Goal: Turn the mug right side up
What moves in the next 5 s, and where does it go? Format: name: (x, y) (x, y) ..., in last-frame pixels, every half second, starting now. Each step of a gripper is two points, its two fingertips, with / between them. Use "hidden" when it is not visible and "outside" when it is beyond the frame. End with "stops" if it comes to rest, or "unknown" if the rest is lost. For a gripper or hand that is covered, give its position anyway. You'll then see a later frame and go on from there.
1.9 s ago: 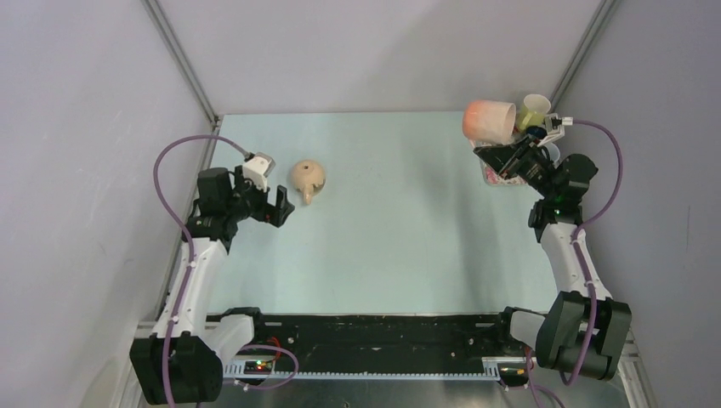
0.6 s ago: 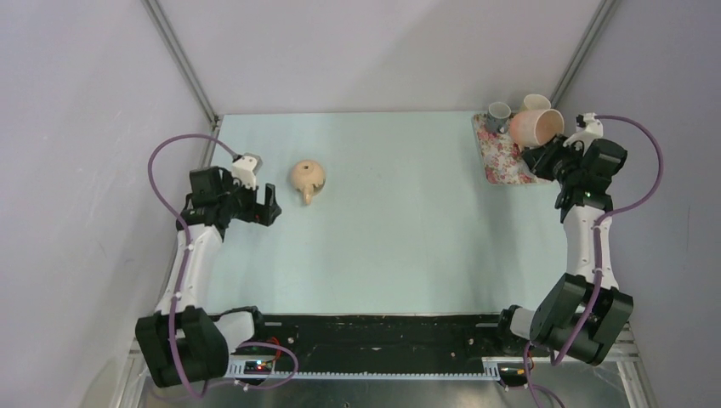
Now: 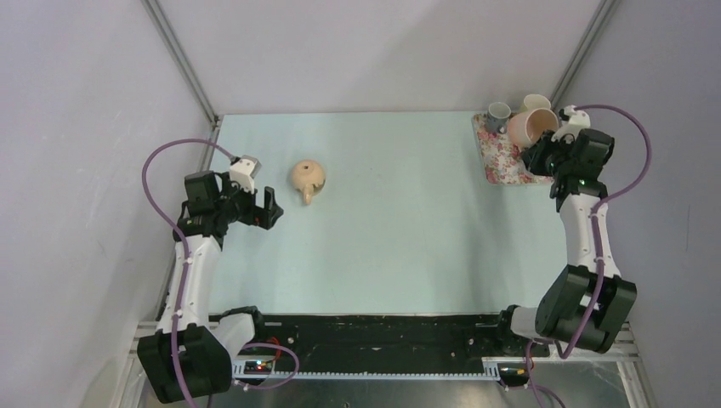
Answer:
pink mug: (532, 128) (501, 112) (500, 115) (497, 128) (498, 135) stops
robot's right gripper: (522, 153)/(525, 153) (500, 135)/(504, 135) (500, 137)/(503, 137) (498, 146)/(502, 146) (501, 154)/(504, 154) (500, 159)/(503, 158) (501, 158)/(504, 158) (500, 153)/(517, 152) (510, 142)/(529, 140) (484, 95)/(522, 81) (449, 168)/(476, 151)

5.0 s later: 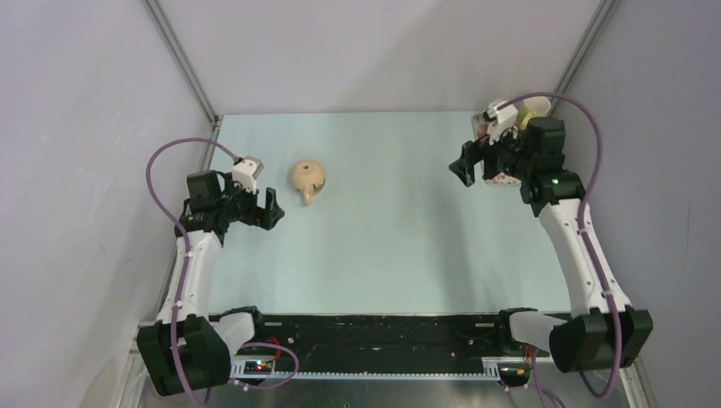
round beige mug: (308, 178) (308, 178) (308, 178) (308, 178) (308, 178) (308, 178) (314, 178) (324, 177) (350, 175) (373, 153) (390, 139)
robot's left gripper: (256, 202)/(283, 212) (253, 201)/(281, 209) (270, 181)/(297, 190) (290, 188)/(317, 196) (294, 188)/(317, 194) (296, 190)/(316, 194) (306, 192)/(307, 193) (315, 188)/(315, 188) (339, 183)/(339, 183) (361, 158)/(361, 158) (376, 148)/(376, 147)
robot's right gripper: (450, 165)/(477, 148) (438, 179)/(461, 167) (436, 182)/(459, 171) (437, 183)/(459, 173) (440, 180)/(462, 172) (440, 180)/(462, 172) (440, 180)/(462, 172) (440, 180)/(461, 172) (432, 181)/(450, 174) (412, 175)/(422, 174) (393, 176)/(400, 179)

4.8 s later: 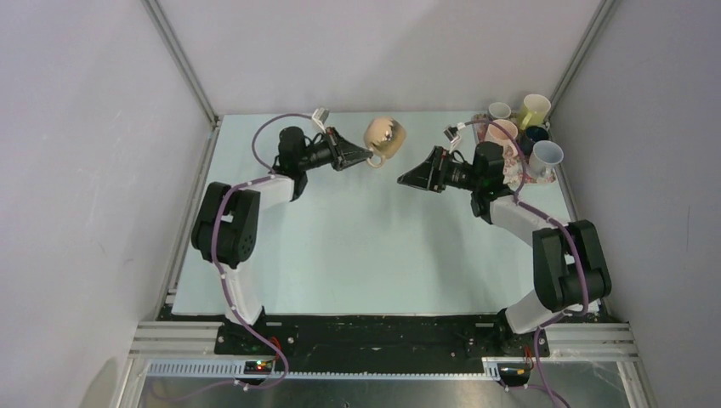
round beige mug: (384, 139) (402, 139) (414, 139) (417, 139) (432, 137) (479, 131) (501, 141) (505, 147) (505, 152) stops
robot's left gripper: (372, 153)/(372, 153) (393, 153)/(393, 153) (402, 159)/(401, 158) (403, 161)/(403, 160) (405, 167)/(403, 159) (341, 156)/(355, 148) (305, 171)/(326, 170) (286, 188)/(309, 192) (282, 190)/(306, 197) stops
robot's right gripper: (398, 179)/(406, 181) (396, 169)/(400, 173) (402, 164)/(402, 166) (405, 166)/(405, 167) (418, 162)/(419, 163) (467, 156)/(470, 157) (504, 165)/(508, 164) (513, 166)/(517, 165) (513, 169)/(516, 167) (511, 173)/(515, 172) (508, 176)/(525, 169)

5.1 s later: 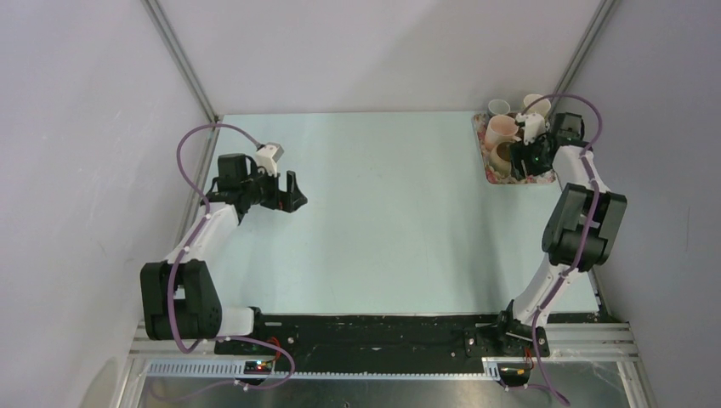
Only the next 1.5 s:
robot's left gripper: (282, 192)/(306, 199) (239, 177)/(268, 179) (185, 178)/(227, 179) (210, 207)/(246, 208)
robot's right gripper: (512, 174)/(532, 166) (495, 152)/(531, 140) (524, 164)/(571, 160) (515, 182)/(558, 181)

